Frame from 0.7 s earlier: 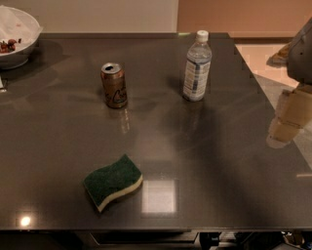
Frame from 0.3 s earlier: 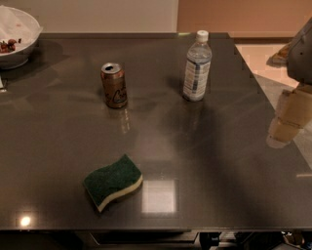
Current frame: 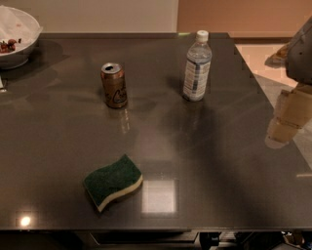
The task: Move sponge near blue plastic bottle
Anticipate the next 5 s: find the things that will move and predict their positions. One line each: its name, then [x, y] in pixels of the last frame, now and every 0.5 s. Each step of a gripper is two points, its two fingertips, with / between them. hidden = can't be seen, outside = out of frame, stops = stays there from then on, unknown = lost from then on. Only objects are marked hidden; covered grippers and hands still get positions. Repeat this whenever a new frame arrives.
green and yellow sponge: [113, 183] [113, 183] [113, 183] [113, 183] [113, 183] [113, 183] [113, 183] [113, 183] [113, 184] [118, 182] [132, 173]
robot gripper: [273, 144]/[267, 63] [241, 148]/[230, 69] [213, 165]/[197, 82] [186, 189]/[167, 99] [161, 209]/[141, 116] [139, 222]/[120, 130] [128, 225]/[112, 139] [126, 221]/[111, 140] [124, 207]/[114, 149] [127, 191]/[121, 156] [139, 182]/[135, 151]

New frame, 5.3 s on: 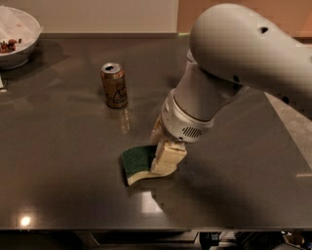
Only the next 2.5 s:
green and yellow sponge: [149, 163] [176, 145] [196, 127] [199, 117] [199, 113] [199, 110]
robot gripper: [156, 170]/[153, 141] [180, 152]/[179, 127] [199, 133]/[201, 112] [202, 124]/[205, 104] [201, 119]/[205, 100] [201, 117]/[205, 98]

